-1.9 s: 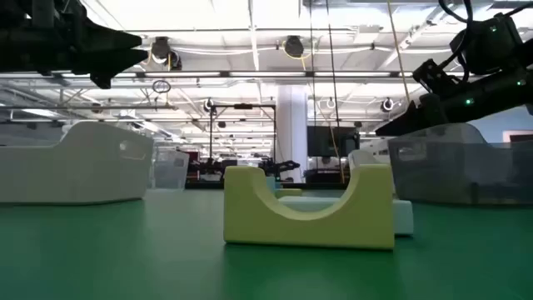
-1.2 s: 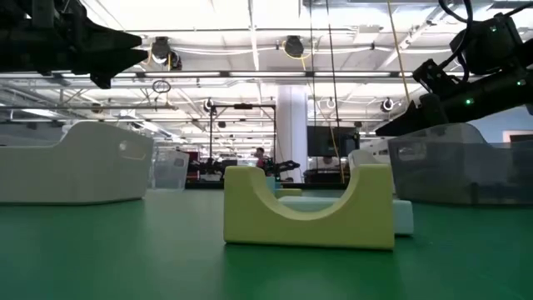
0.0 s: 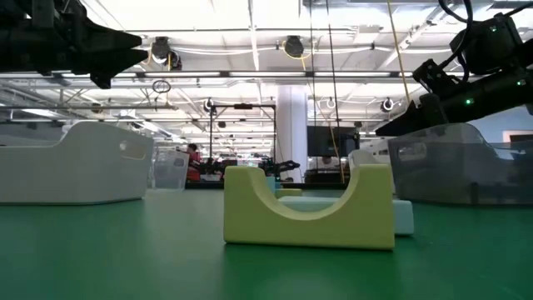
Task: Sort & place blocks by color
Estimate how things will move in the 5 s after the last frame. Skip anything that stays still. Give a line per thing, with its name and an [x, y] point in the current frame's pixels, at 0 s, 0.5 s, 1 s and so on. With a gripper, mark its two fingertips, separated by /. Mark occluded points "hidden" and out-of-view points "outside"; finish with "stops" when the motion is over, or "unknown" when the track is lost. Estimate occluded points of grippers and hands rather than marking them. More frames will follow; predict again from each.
robot's left gripper: [148, 53]/[141, 41] [148, 53]/[141, 40] [148, 53]/[141, 41] [148, 53]/[141, 40] [148, 53]/[141, 40] [146, 40]/[139, 24] [133, 2]/outside outside outside outside outside
robot's right gripper: [378, 135]/[381, 135] [375, 127]/[379, 128] [371, 68]/[373, 90] [379, 40]/[376, 67] [380, 38]/[375, 66] [369, 0]/[363, 29] outside/[344, 24] outside/[341, 27] outside/[309, 13] [261, 15]/[270, 39] [244, 85]/[260, 98]

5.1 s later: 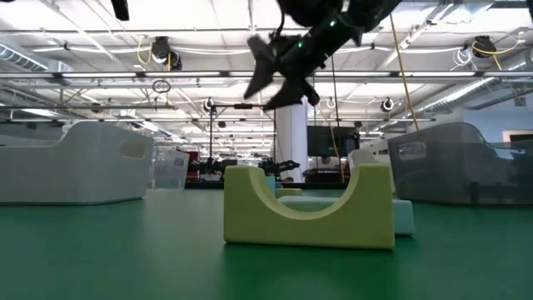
flat beige block: hidden hidden hidden hidden hidden hidden [283, 87] [363, 91] hidden hidden hidden
robot's left gripper: outside outside outside outside outside outside outside outside outside [176, 4]/outside [175, 12]/outside
robot's right gripper: [248, 102]/[265, 112] [258, 150]/[277, 155] [259, 172]/[278, 173] [260, 189]/[279, 188] [264, 194]/[273, 194] [260, 154]/[267, 155] [291, 86]/[297, 88] [370, 91]/[377, 90] [415, 144]/[425, 141] [397, 156]/[413, 154] [329, 114]/[347, 123]

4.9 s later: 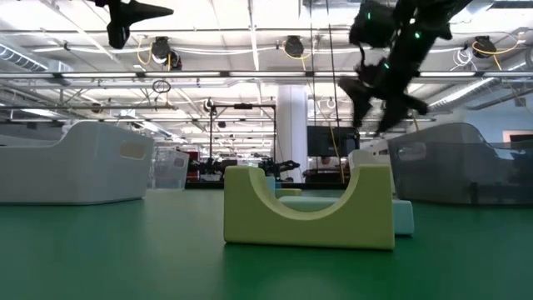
small dark blue block: hidden hidden hidden hidden hidden hidden hidden [244, 47] [238, 38] [231, 34] [225, 35]
robot's left gripper: [175, 11]/outside [174, 16]/outside [174, 17]/outside [174, 18]/outside [174, 18]/outside [174, 18]/outside [175, 22]/[177, 1] [199, 38]/[204, 16] [225, 47]/[229, 23] [230, 44]/[233, 20] [230, 44]/[232, 23]
robot's right gripper: [345, 127]/[364, 133] [276, 84]/[289, 102] [252, 116]/[267, 132] [259, 153]/[278, 158] [267, 188]/[288, 190] [273, 193]/[284, 191] [254, 162]/[263, 165] [245, 64]/[249, 66] [238, 36]/[241, 37] [222, 37]/[225, 38] [220, 36]/[223, 37]

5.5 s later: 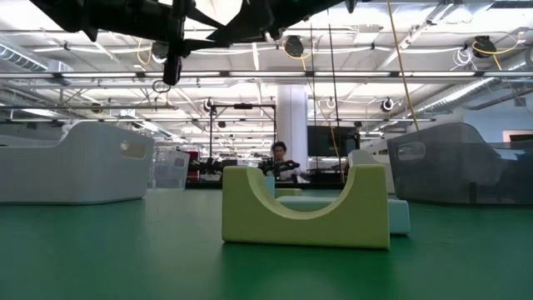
small dark blue block: [219, 37] [217, 51] [180, 110] hidden [149, 184] stops
robot's left gripper: [231, 40]/[232, 29] [227, 57]/[229, 47] [186, 128]/[192, 123] [149, 153]/[158, 150] [147, 153]/[166, 146] [184, 132]/[199, 116] [215, 92]/[223, 68] [228, 52]/[229, 24] [228, 50]/[229, 20] [229, 49]/[229, 19] [229, 45]/[229, 13]
robot's right gripper: [222, 42]/[227, 44] [266, 42]/[274, 50] [306, 54]/[319, 66] [278, 72]/[290, 89] [286, 28]/[289, 53] [289, 79]/[301, 93] [281, 96]/[295, 112] [253, 121]/[256, 133] [258, 184]/[252, 180] [256, 190]/[254, 189] [271, 80]/[272, 82]

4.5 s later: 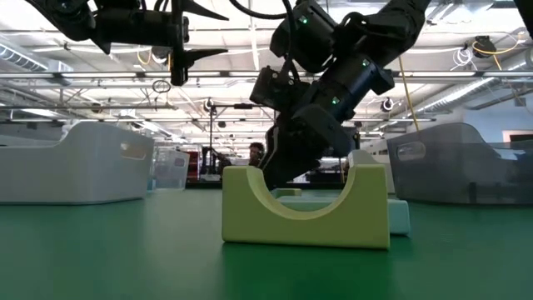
robot's left gripper: [229, 49]/[229, 19] [229, 45]/[229, 13] outside outside outside outside outside outside outside outside outside
robot's right gripper: [256, 190]/[254, 189] [271, 80]/[272, 82] outside outside outside outside outside outside outside outside [259, 6]/[264, 24]

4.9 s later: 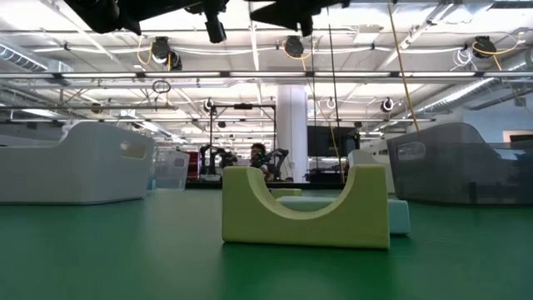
small yellow-green block: [286, 196] [286, 196] [286, 196] [286, 196] [286, 196] [286, 196] [286, 196] [292, 162] [348, 130] [434, 116] [506, 120]
robot's left gripper: outside [234, 12]/outside [109, 80]/[117, 60] [71, 135]/[84, 127] [70, 150]/[85, 143] [49, 149]/[71, 135] [68, 119]/[90, 96] [157, 14]/outside outside outside outside
robot's right gripper: outside/[254, 15] [303, 21]/[305, 45] [313, 48]/[316, 68] [307, 138]/[310, 142] [294, 174]/[301, 176] [285, 182]/[296, 183] [278, 201]/[287, 200] [287, 190]/[291, 191] [319, 79]/[320, 85] [459, 56]/[447, 67] [523, 123]/[502, 128]

